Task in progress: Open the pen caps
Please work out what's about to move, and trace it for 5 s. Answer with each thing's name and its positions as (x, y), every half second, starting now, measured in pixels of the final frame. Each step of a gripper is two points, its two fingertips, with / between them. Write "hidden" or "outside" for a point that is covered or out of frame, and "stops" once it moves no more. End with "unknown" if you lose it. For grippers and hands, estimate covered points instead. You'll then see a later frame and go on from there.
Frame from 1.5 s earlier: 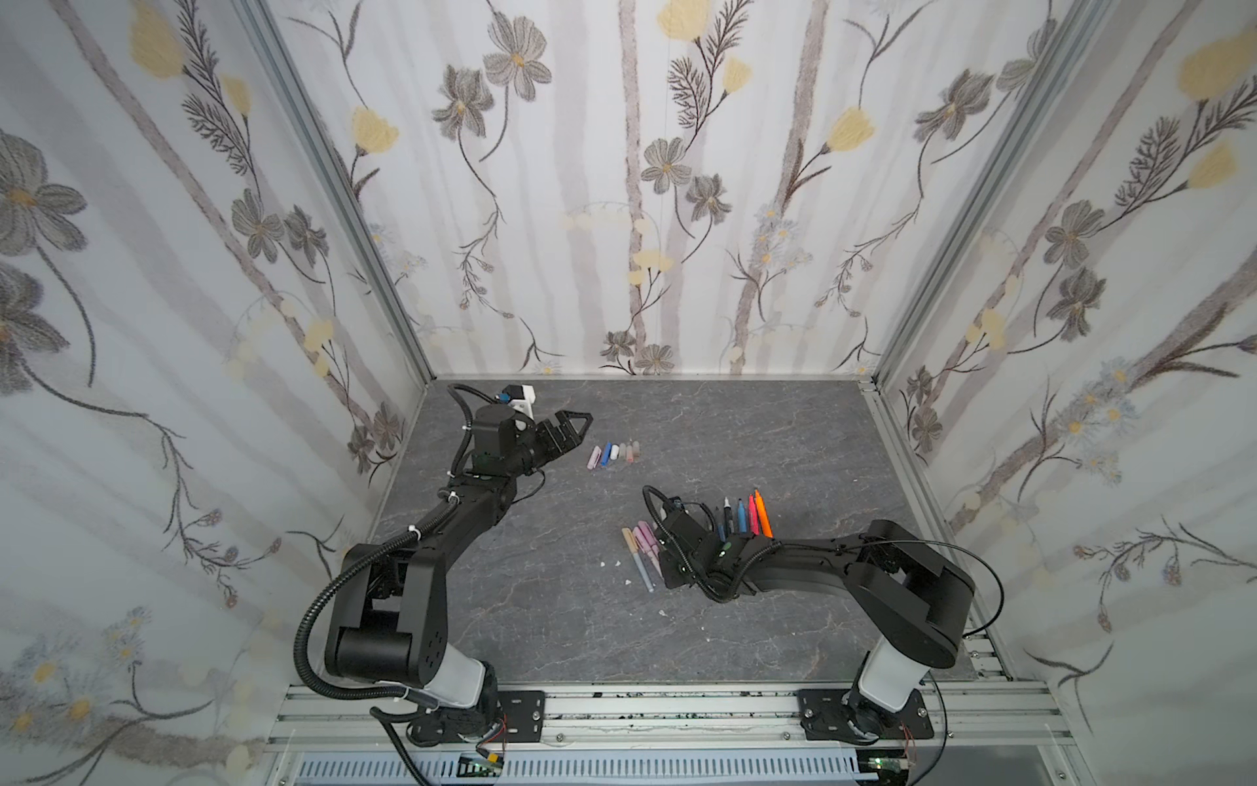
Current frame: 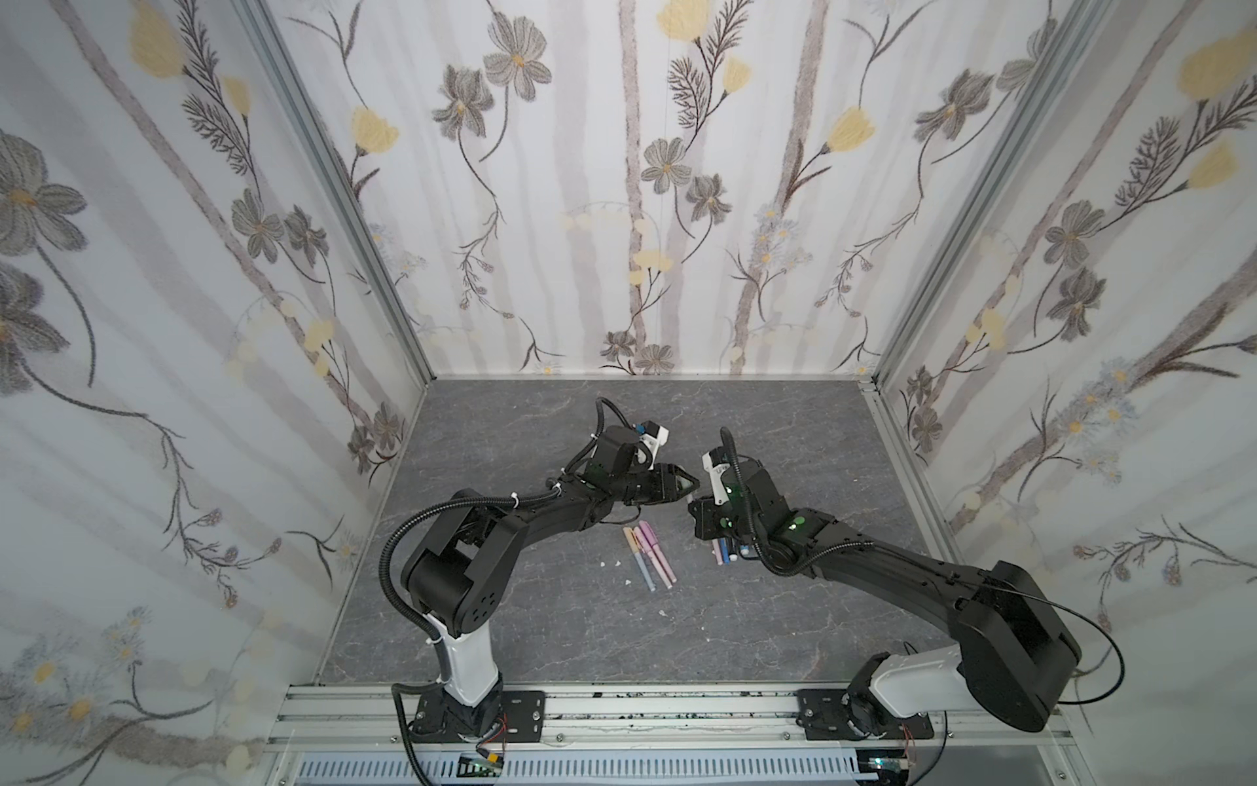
pale green pen cap: (691, 491) (689, 490) (687, 488) (679, 472) (641, 419) (584, 431) (575, 448) (576, 457) stops
pale beige pen body: (697, 517) (695, 515) (693, 514) (692, 517) (694, 533) (697, 527) hidden hidden (704, 542) stops
left gripper: (697, 479)/(695, 489) (696, 479)/(695, 488) (696, 479)/(694, 486) (688, 464)/(686, 470) (644, 411)/(642, 417) (586, 425)/(584, 431) (577, 442)/(575, 448) (578, 451)/(576, 457) (583, 456)/(581, 462) (587, 455)/(584, 462) (588, 447)/(585, 455)
right gripper: (689, 511)/(697, 507) (687, 512)/(695, 508) (685, 512)/(693, 508) (684, 519)/(692, 515) (689, 541)/(696, 537) (693, 538)/(701, 534) (694, 543)/(702, 539) (694, 544)/(705, 540) (693, 542)/(707, 538) (689, 541)/(703, 537) (672, 549)/(686, 545)

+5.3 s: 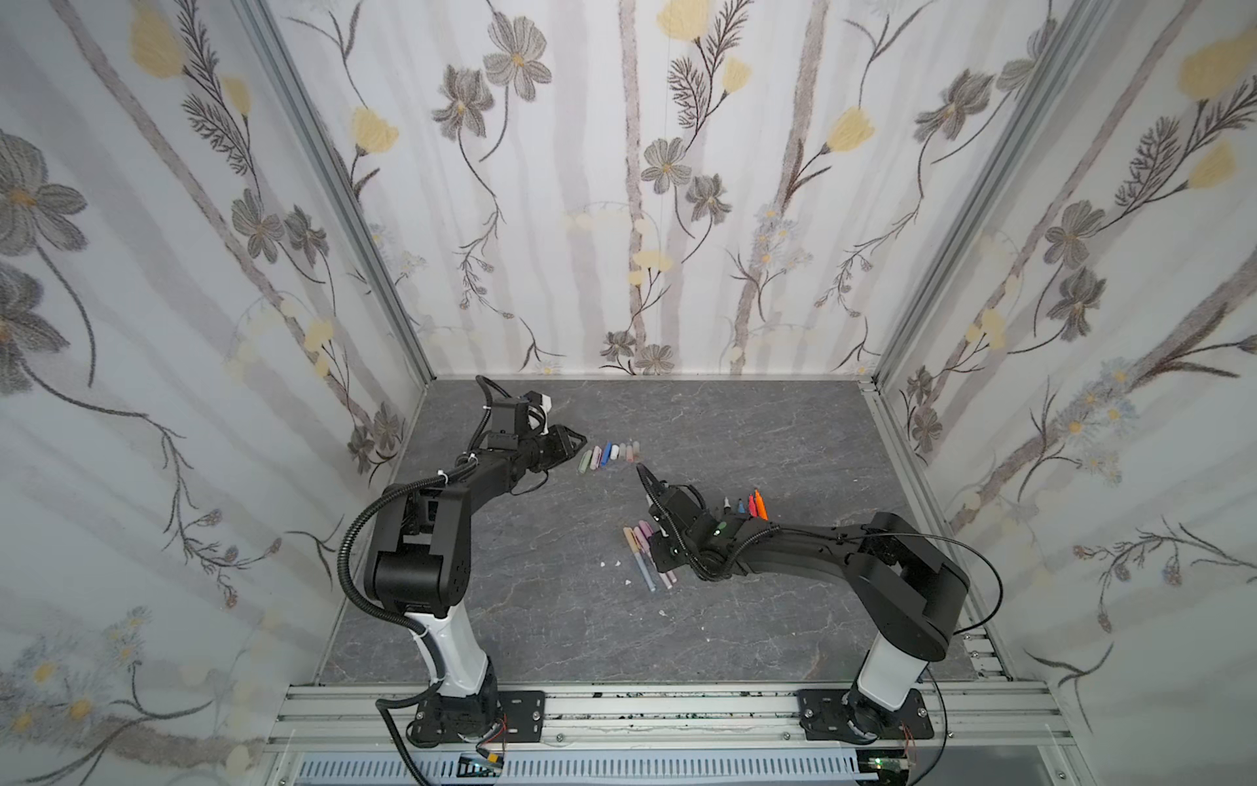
pink pen cap: (646, 531) (654, 527) (662, 524) (669, 515) (674, 485) stops
pink pen body: (660, 556) (667, 553) (674, 549) (681, 541) (685, 513) stops
left gripper: (587, 436)/(583, 446) (594, 439)/(590, 448) (601, 442)/(597, 450) (614, 447)/(610, 455) (650, 462)/(646, 470) (664, 458)/(660, 466) (670, 460)/(668, 468) (678, 470)/(676, 477) stops
right gripper: (656, 560)/(670, 554) (662, 557)/(673, 551) (667, 553)/(677, 549) (673, 544)/(681, 540) (682, 513)/(689, 509) (680, 515)/(687, 511) (680, 517)/(687, 513) (678, 511)/(685, 507) stops

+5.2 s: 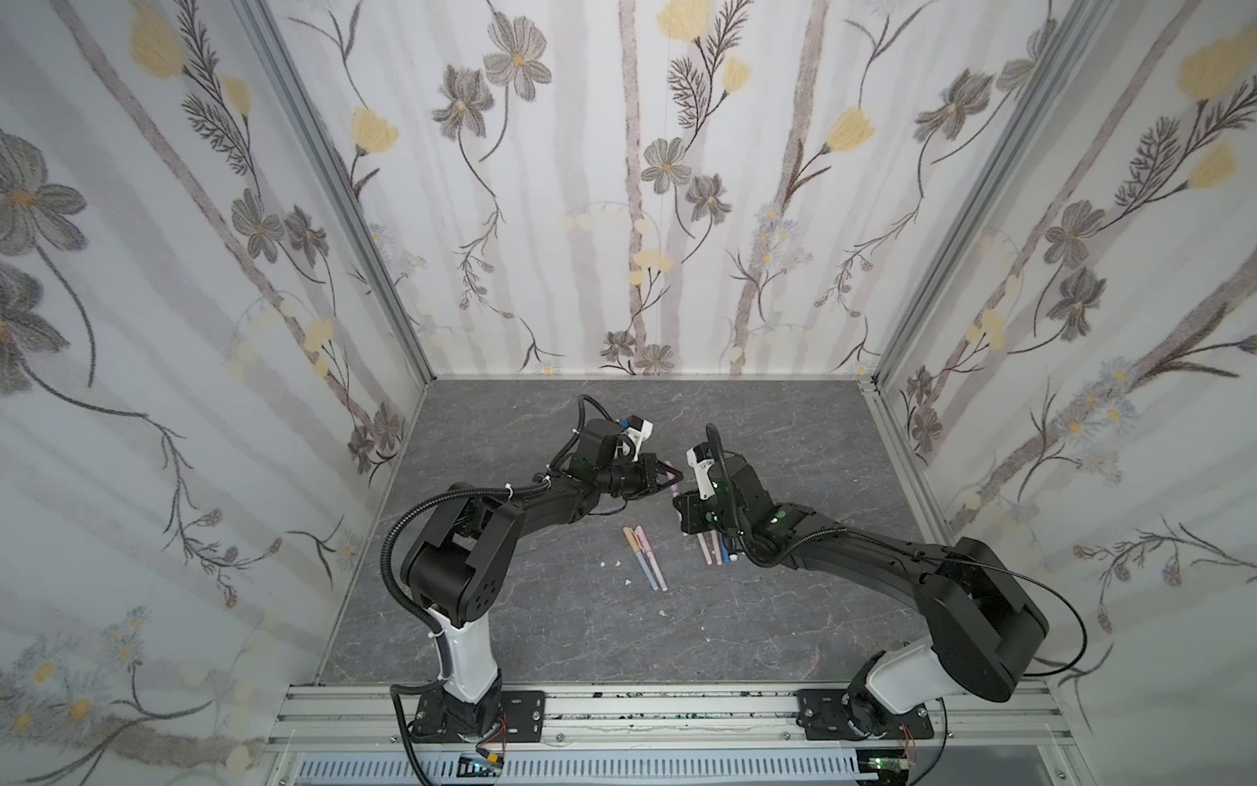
pink pen cap: (670, 479) (670, 452) (641, 426) (598, 453) (573, 462) stops
pink pen body: (680, 505) (683, 509) (683, 533) (688, 542) (695, 546) (697, 548) (698, 548) hidden (699, 582) (699, 584) hidden
left gripper: (682, 472)/(680, 477) (680, 442)/(676, 448) (649, 416)/(645, 422) (602, 444)/(600, 450) (577, 454)/(573, 460) (579, 458)/(575, 464) (582, 456)/(578, 463) (584, 453)/(579, 462) (584, 444)/(578, 454) stops
right gripper: (674, 503)/(682, 499) (678, 509)/(685, 505) (676, 531)/(684, 527) (681, 540)/(688, 536) (685, 546)/(693, 542) (687, 548)/(695, 544) (686, 547)/(696, 542) (682, 546)/(695, 540) (682, 549)/(694, 541) (681, 564)/(692, 555) (678, 582)/(687, 573)

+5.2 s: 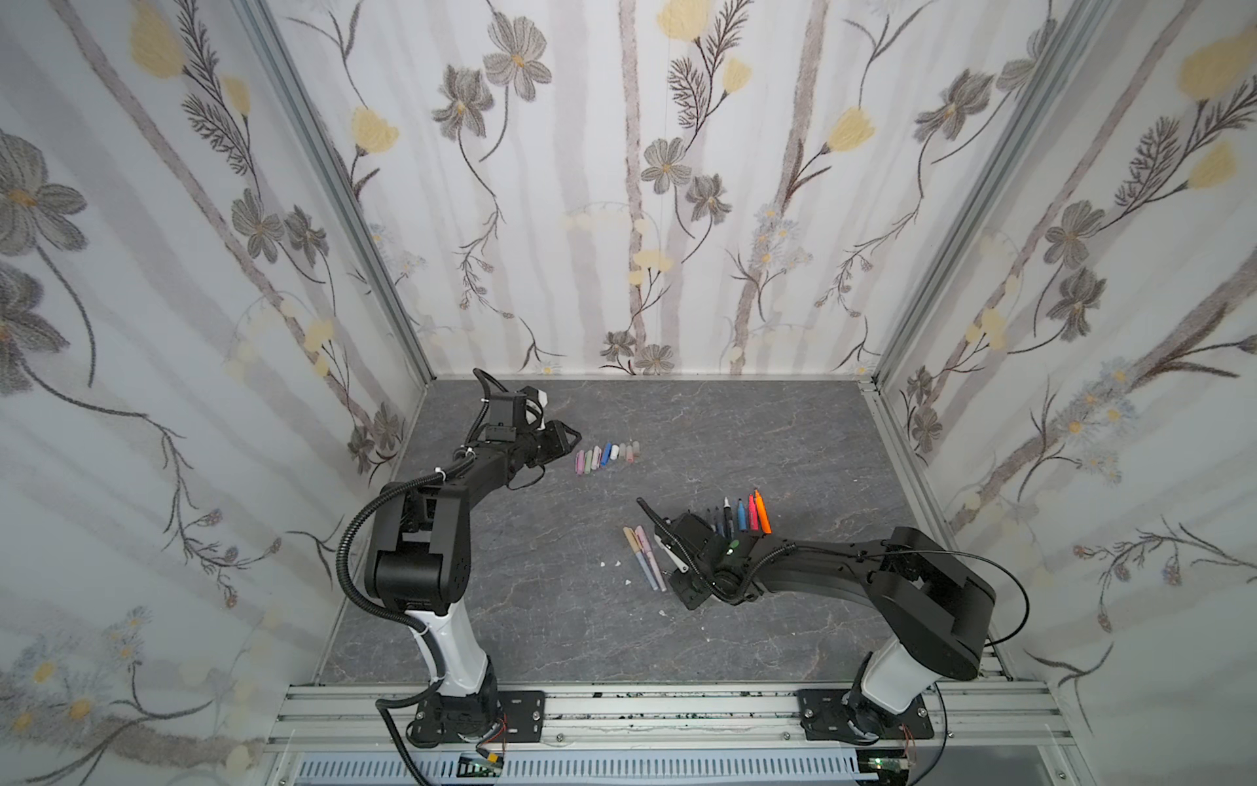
pink pen body: hidden (689, 568) (699, 544) hidden hidden hidden (699, 544) stops
light pink pen cap: (640, 536) (640, 536) (640, 536) (640, 536) (640, 536) (639, 539) (658, 517) (663, 482) (653, 462) stops
lilac pen body: (654, 564) (654, 564) (654, 564) (654, 564) (654, 564) (654, 564) (673, 543) (678, 510) (668, 489) stops
left gripper: (581, 434)/(577, 444) (581, 434)/(577, 444) (581, 434)/(577, 444) (581, 435)/(577, 445) (581, 437)/(577, 447) (581, 438)/(577, 448) (599, 443)/(594, 453) (624, 443)/(619, 454) (636, 441)/(632, 452) (639, 443)/(634, 453) (649, 446)/(643, 457)
right gripper: (678, 588)/(685, 580) (676, 566)/(683, 560) (680, 544)/(691, 538) (662, 555)/(675, 549) (647, 565)/(661, 559) (647, 569)/(658, 564) (668, 546)/(676, 542) (673, 512)/(681, 508) (663, 491)/(670, 487) stops

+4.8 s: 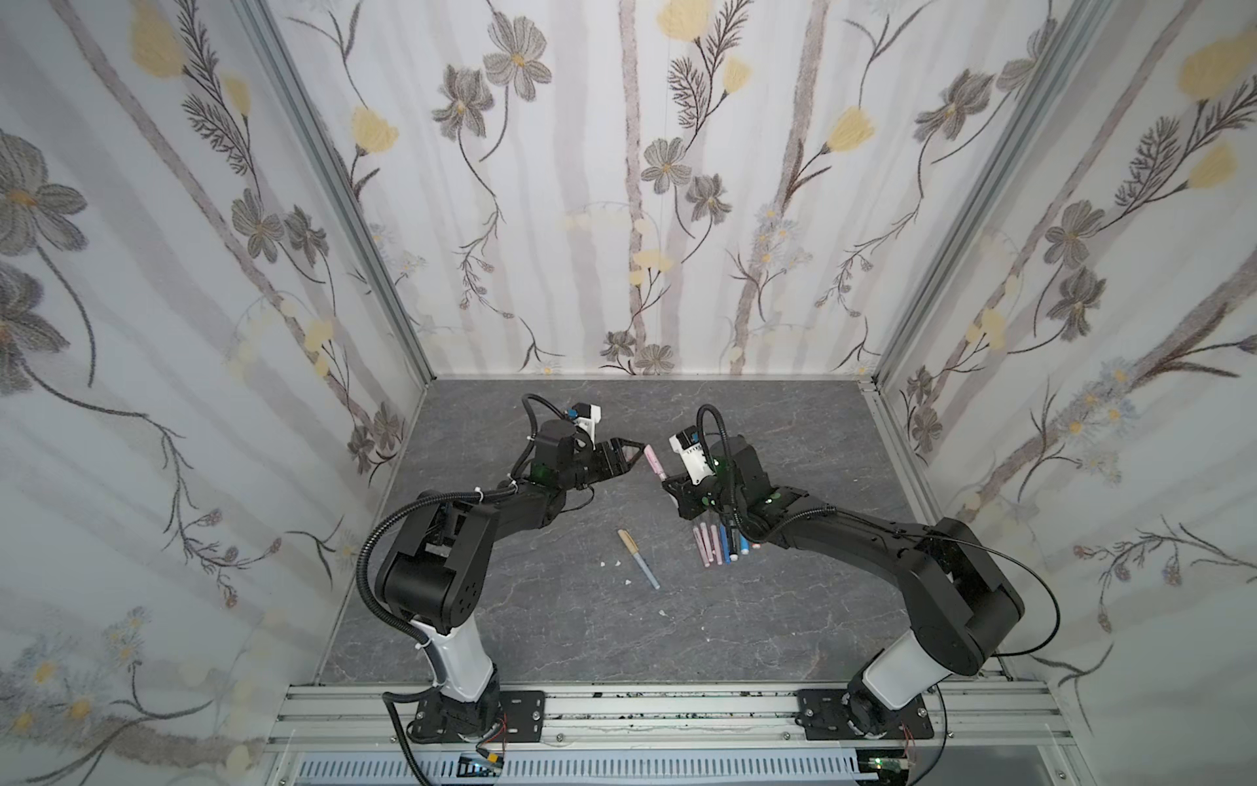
light pink pen cap: (652, 456) (656, 454) (662, 448) (662, 449) (658, 452) (658, 454) (656, 453) (641, 438) (602, 412) (568, 433) (564, 448)
lilac pen body: (666, 483) (666, 483) (668, 477) (668, 479) (664, 482) (664, 483) (664, 483) (666, 495) (671, 523) (678, 531) hidden
left gripper: (646, 444)/(640, 456) (654, 448)/(648, 460) (658, 446)/(652, 458) (661, 447)/(656, 457) (663, 444)/(660, 454) (662, 444)/(660, 452) (662, 444)/(660, 450) (646, 429)/(644, 436) (605, 401)/(603, 408) (570, 423)/(568, 431) (566, 438)/(564, 446)
right gripper: (662, 485)/(670, 481) (660, 483)/(668, 479) (662, 477)/(670, 474) (662, 478)/(670, 474) (658, 480)/(666, 476) (658, 481)/(665, 477) (656, 481)/(663, 477) (656, 494)/(664, 490) (662, 524)/(670, 520) (669, 540)/(677, 536) (668, 548)/(676, 544)

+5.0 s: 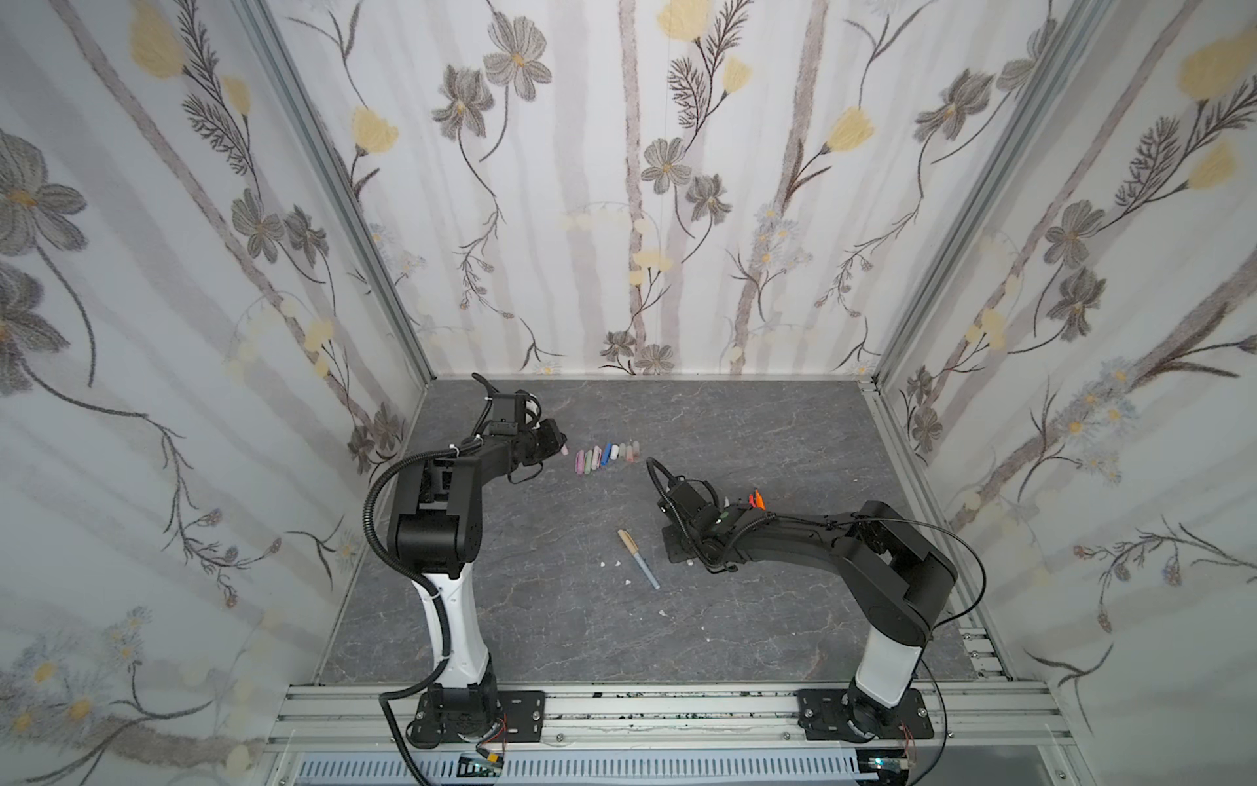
tan pen cap: (626, 540) (626, 540) (626, 540) (626, 540) (632, 536) (641, 522) (636, 503) (635, 493) (627, 470) (619, 448) (600, 454)
light blue pen body: (644, 566) (644, 566) (644, 566) (644, 566) (649, 562) (658, 549) (652, 529) (652, 524) (654, 533) (656, 542) (663, 544)
left gripper: (566, 438)/(564, 446) (571, 445)/(567, 453) (575, 452)/(572, 460) (579, 448)/(573, 458) (591, 447)/(585, 458) (623, 475)/(616, 487) (647, 490)/(639, 500) (646, 487)/(642, 492) (635, 463)/(631, 469) (625, 440)/(621, 446) (606, 445)/(602, 452)
right gripper: (668, 548)/(676, 544) (667, 546)/(679, 540) (652, 546)/(666, 540) (636, 562)/(650, 554) (642, 565)/(651, 559) (651, 549)/(659, 545) (646, 529)/(654, 525) (645, 525)/(653, 521) (647, 537)/(655, 533) (650, 548)/(658, 544) (655, 546)/(664, 541)

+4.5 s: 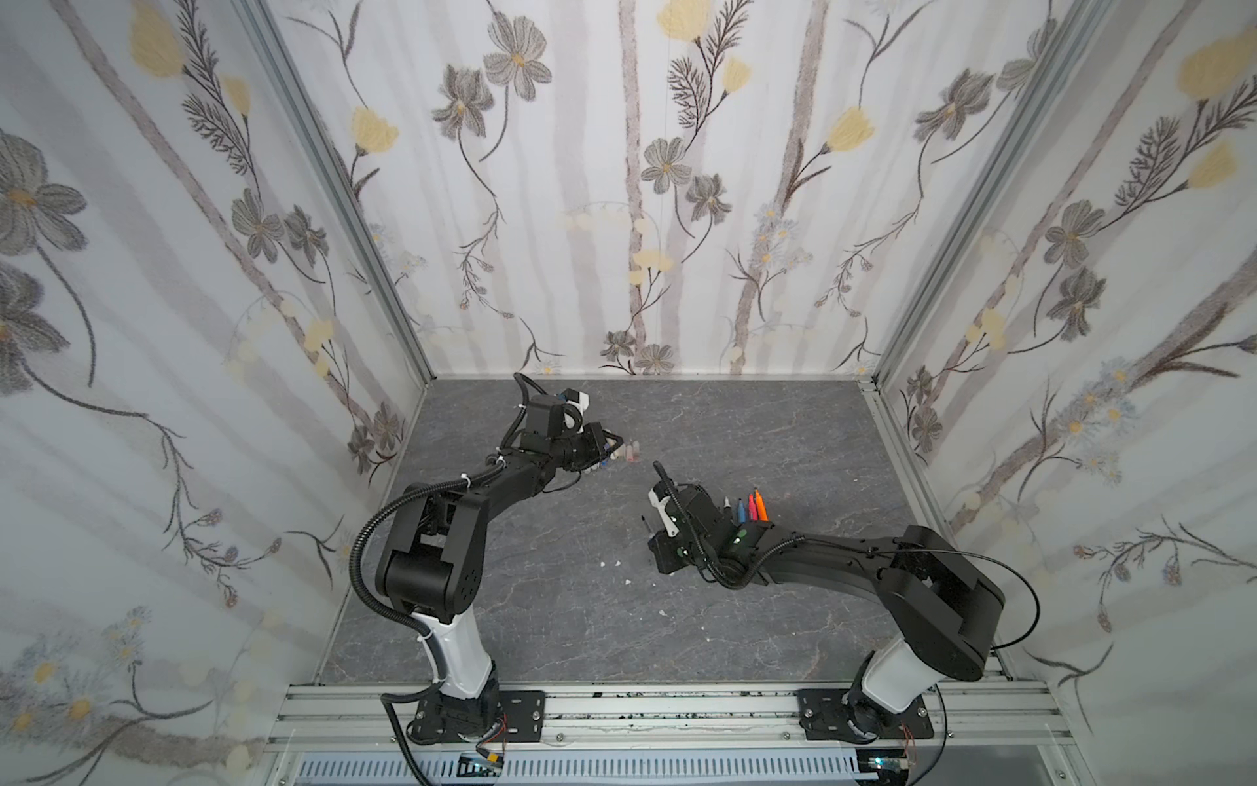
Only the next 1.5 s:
tan pen cap: (619, 448) (600, 454) (582, 460) (564, 466)
left gripper: (625, 440)/(621, 446) (606, 445)/(602, 452) (587, 451)/(583, 458) (568, 456)/(564, 464)

